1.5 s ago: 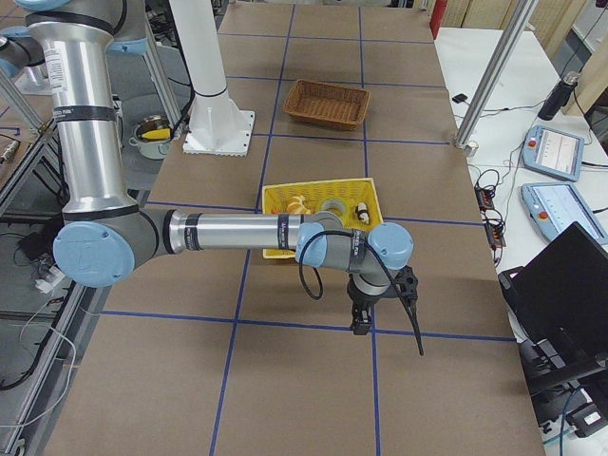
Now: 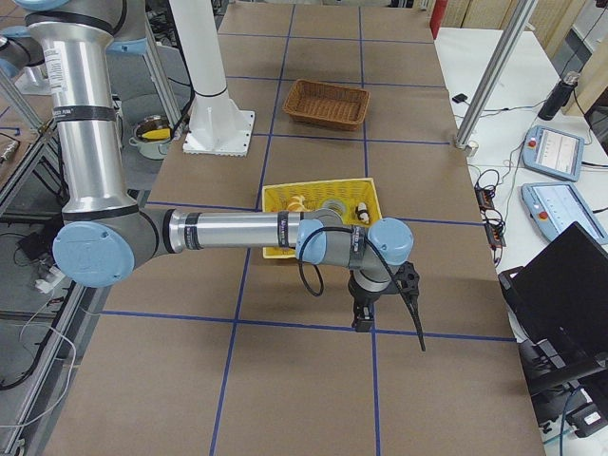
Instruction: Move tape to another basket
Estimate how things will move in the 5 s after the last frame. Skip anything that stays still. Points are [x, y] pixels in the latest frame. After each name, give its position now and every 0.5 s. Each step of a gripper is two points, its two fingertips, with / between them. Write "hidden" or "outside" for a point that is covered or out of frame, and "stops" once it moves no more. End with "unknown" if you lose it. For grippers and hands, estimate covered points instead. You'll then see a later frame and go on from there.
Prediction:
robot's right gripper: [352, 291]/[356, 324] [354, 288]/[358, 321] [363, 269]/[371, 301] [375, 248]/[389, 277] [375, 215]/[390, 239] [358, 202]/[375, 221] [344, 202]/[361, 220] [337, 205]/[354, 223] [333, 208]/[349, 225] [336, 217]/[343, 225] [340, 211]/[344, 215]

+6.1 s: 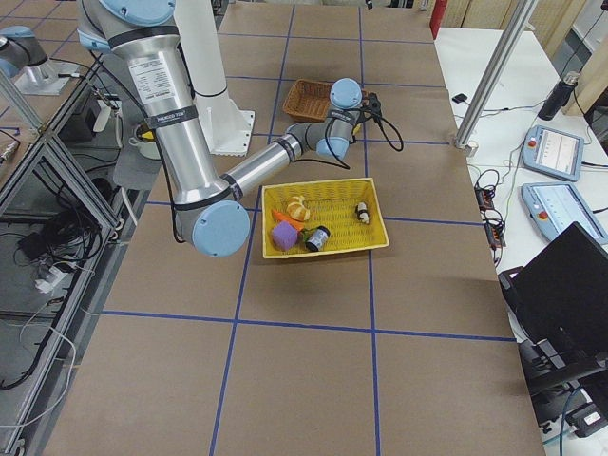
yellow tape roll: hidden hidden [330, 66] [322, 52] [314, 38] [313, 32] stops
robot's left gripper: [367, 3]/[369, 8] [376, 27]/[385, 24] [369, 38]/[383, 28] [356, 34]/[372, 23] [347, 27]/[360, 13] [347, 26]/[357, 5] [339, 28]/[349, 5] [334, 23]/outside [326, 24]/[340, 0] [316, 26]/[331, 3] [312, 26]/[327, 3]
robot's right gripper: [346, 130]/[348, 136] [336, 102]/[337, 108] [328, 79]/[327, 85] [319, 70]/[318, 76] [312, 47]/[312, 54] [311, 41]/[311, 48] stops

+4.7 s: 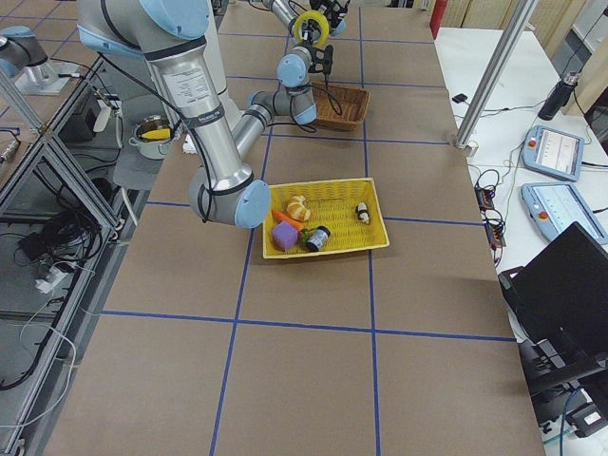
yellow tape roll: [311, 29] [310, 29] [309, 30] [309, 30] [307, 30] [306, 32] [305, 36] [312, 44] [322, 55] [333, 66] hidden
robot's left gripper: [314, 26]/[329, 3] [311, 27]/[326, 4] [310, 28]/[325, 8] [313, 25]/[321, 14] [313, 26]/[321, 16] [314, 25]/[319, 19] [313, 27]/[317, 21] [315, 43]/[318, 38] [327, 63]/[330, 59] [338, 70]/[339, 68] [333, 67]/[334, 66]
robot's right gripper: [310, 41]/[310, 48] [310, 42]/[310, 48] [309, 42]/[309, 48] [309, 42]/[308, 48] [307, 43]/[307, 49] [305, 38]/[304, 53] [305, 34]/[304, 60] [325, 45]/[325, 73] [361, 69]/[365, 96] [384, 93]/[391, 117] [395, 113]/[405, 133]

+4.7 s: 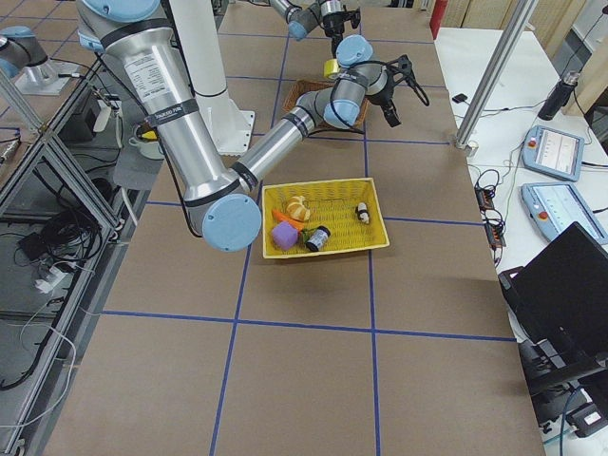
yellow tape roll: [336, 69] hidden hidden hidden [318, 104] stops
robot's left gripper: [339, 69]/[340, 67] [329, 70]/[329, 70] [319, 83]/[319, 85] [317, 92]/[316, 94] [318, 102]/[317, 105] [322, 79]/[320, 90] [345, 35]/[342, 47] [349, 1]/[348, 12] outside outside outside
robot's right gripper: [390, 100]/[398, 123] [397, 121]/[410, 140] [383, 153]/[402, 169] [361, 171]/[376, 189] [355, 171]/[368, 191] [355, 168]/[368, 188] [365, 170]/[380, 190] [365, 210]/[377, 235] [347, 251]/[357, 280] [335, 266]/[342, 297] [333, 272]/[339, 304]

